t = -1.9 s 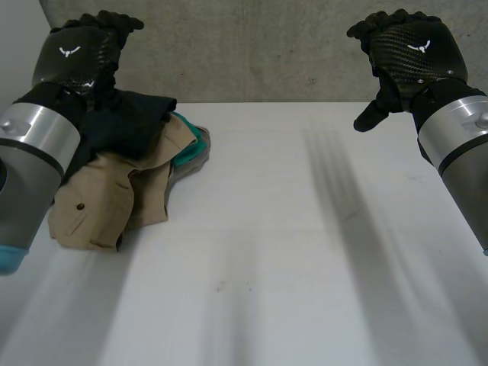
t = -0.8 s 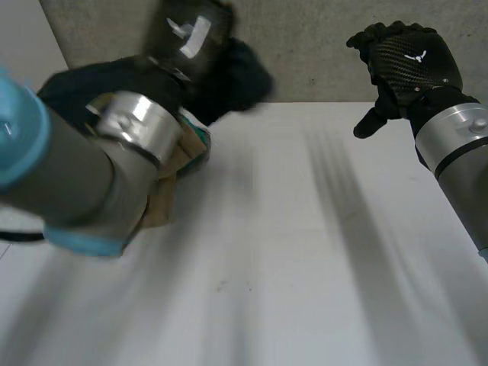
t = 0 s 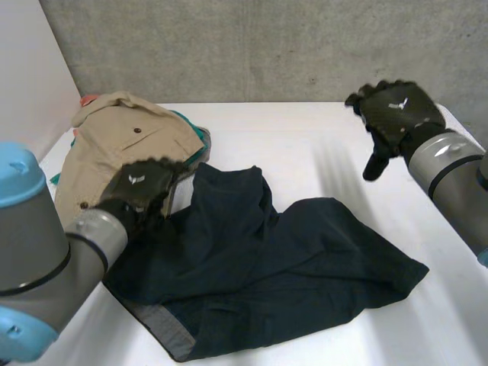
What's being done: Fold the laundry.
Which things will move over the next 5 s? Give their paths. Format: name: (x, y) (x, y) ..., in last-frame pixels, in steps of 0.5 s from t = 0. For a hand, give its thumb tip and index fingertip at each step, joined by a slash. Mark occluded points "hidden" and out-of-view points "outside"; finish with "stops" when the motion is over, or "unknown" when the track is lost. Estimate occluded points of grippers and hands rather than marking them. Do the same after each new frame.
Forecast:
dark navy shorts: (254, 267) (254, 267) (217, 179) (320, 236) (309, 240) (342, 212) (343, 206) (343, 206) (338, 194) (332, 192) (327, 198)
left robot hand: (162, 233)/(187, 168) (137, 263)/(152, 229) (204, 34)/(210, 11) (360, 174)/(416, 77) (166, 203)/(188, 127) (169, 220)/(190, 146) (224, 253)/(251, 182) (252, 256)/(269, 211) (253, 204)/(269, 172) (252, 166)/(269, 96) (230, 245)/(241, 171)
right robot hand: (368, 178)/(346, 104) (361, 212)/(335, 145) (369, 199)/(346, 131) (420, 169)/(409, 100) (396, 271)/(368, 213) (404, 160)/(396, 137) (427, 168)/(408, 105) (398, 252)/(379, 205) (386, 245)/(367, 211) (399, 194)/(384, 164) (408, 188)/(395, 153)

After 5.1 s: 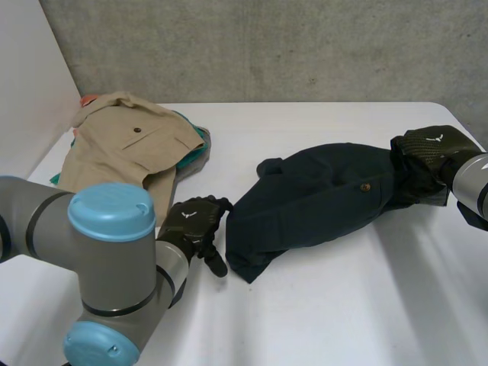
dark navy shorts: (326, 200) (324, 177) (267, 107) (285, 205) (287, 222) (285, 216) (283, 210) (284, 200) (285, 205) (283, 222) (282, 225)
left robot hand: (223, 274)/(231, 207) (220, 187)/(227, 160) outside (205, 96)/(215, 49) (215, 147)/(227, 75) (217, 203)/(232, 142) (219, 259)/(236, 209) (219, 254)/(237, 217) (212, 227)/(230, 193) (202, 213)/(218, 175) (199, 207)/(215, 165)
right robot hand: (408, 194)/(394, 159) (412, 164)/(400, 133) outside (388, 137)/(375, 93) (370, 168)/(353, 107) (368, 203)/(345, 151) (367, 238)/(337, 195) (366, 229)/(339, 197) (375, 230)/(350, 194) (391, 258)/(361, 205) (356, 293)/(334, 237)

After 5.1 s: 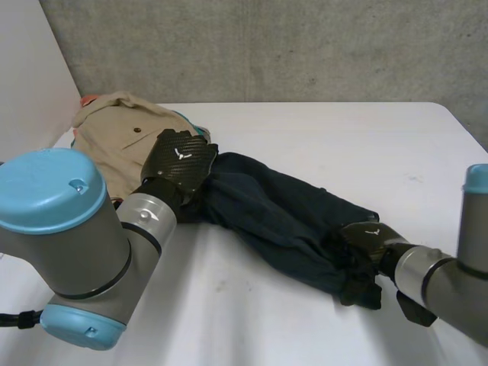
dark navy shorts: (282, 225) (288, 65) (285, 118) (282, 172) (281, 202) (282, 197) (282, 206) (282, 222) (282, 213) (278, 149) (267, 122)
left robot hand: (198, 206)/(215, 164) (172, 15)/(183, 0) (179, 109)/(194, 84) (186, 202)/(204, 169) (189, 252)/(208, 215) (186, 238)/(203, 202) (188, 216)/(204, 182) (193, 198)/(208, 166) (194, 191)/(210, 161) (189, 111)/(201, 84) (179, 133)/(191, 103)
right robot hand: (347, 300)/(326, 244) (398, 23)/(389, 0) (391, 113)/(376, 77) (383, 203)/(364, 154) (378, 252)/(356, 201) (376, 240)/(355, 205) (384, 222)/(367, 195) (395, 219)/(378, 187) (391, 237)/(359, 187) (383, 110)/(370, 83) (370, 124)/(358, 95)

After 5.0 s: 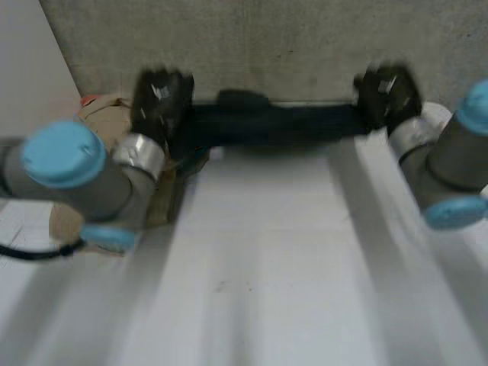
dark navy shorts: (267, 122) (289, 201) (295, 219) (296, 221) (297, 223) (301, 222) (303, 217) (303, 206) (306, 205) (323, 208) (340, 217)
left robot hand: (179, 133)/(191, 103) (178, 255)/(199, 220) (179, 275)/(201, 241) (180, 270)/(201, 236) (181, 266)/(201, 232) (210, 220)/(226, 190) (228, 175)/(244, 136) (221, 146)/(241, 80) (215, 188)/(238, 121) (216, 193)/(239, 126) (227, 185)/(250, 115)
right robot hand: (370, 124)/(358, 95) (393, 259)/(368, 229) (399, 289)/(371, 257) (399, 294)/(373, 260) (400, 298)/(374, 263) (402, 252)/(381, 222) (404, 211)/(385, 176) (402, 195)/(384, 140) (405, 252)/(391, 199) (431, 229)/(419, 193) (438, 185)/(417, 151)

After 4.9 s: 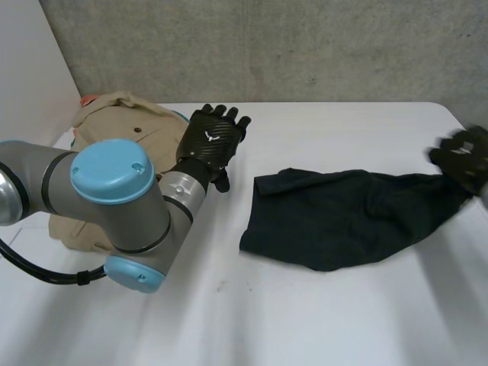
dark navy shorts: (347, 217) (312, 218) (291, 219) (291, 220) (291, 220) (329, 200) (392, 165) (447, 156) stops
khaki shorts: (120, 171) (120, 171) (120, 171) (120, 171) (120, 171) (120, 171) (120, 171) (120, 171) (120, 171) (123, 170) (136, 164)
left robot hand: (224, 189)/(248, 120) (237, 169)/(258, 94) (248, 163)/(269, 92) (257, 181)/(284, 126) (254, 222)/(299, 158) (253, 242)/(306, 171) (254, 242)/(306, 171) (255, 245)/(307, 174) (242, 228)/(290, 156) (187, 159)/(216, 91) (171, 152)/(193, 113)
right robot hand: (454, 187)/(432, 158) (376, 180)/(358, 122) (331, 183)/(316, 110) (336, 199)/(322, 133) (338, 242)/(324, 178) (371, 237)/(359, 183) (425, 191)/(419, 154) (477, 185)/(473, 153) outside outside (403, 184)/(387, 112)

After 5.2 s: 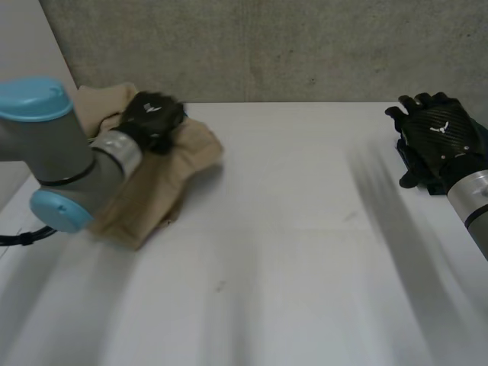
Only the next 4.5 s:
khaki shorts: (141, 162) (263, 229) (261, 229) (259, 229) (259, 229) (259, 229) (263, 233) (273, 227) (285, 212) (290, 207)
teal garment: hidden (145, 149) (145, 149) (145, 149) (127, 146) (109, 144) (101, 143) stops
left robot hand: (164, 149)/(183, 122) (297, 197)/(318, 117) (236, 188)/(253, 134) (175, 179)/(188, 150) (187, 188)/(205, 147) (199, 198)/(223, 143) (221, 199)/(241, 155) (218, 204)/(235, 167) (193, 214)/(213, 173) (178, 222)/(200, 179)
right robot hand: (403, 184)/(387, 112) (413, 177)/(401, 104) (378, 222)/(362, 153) (342, 268)/(323, 202) (348, 264)/(327, 198) (353, 260)/(332, 194) (349, 263)/(337, 219) (353, 272)/(334, 231) (366, 282)/(326, 221) (357, 262)/(322, 201)

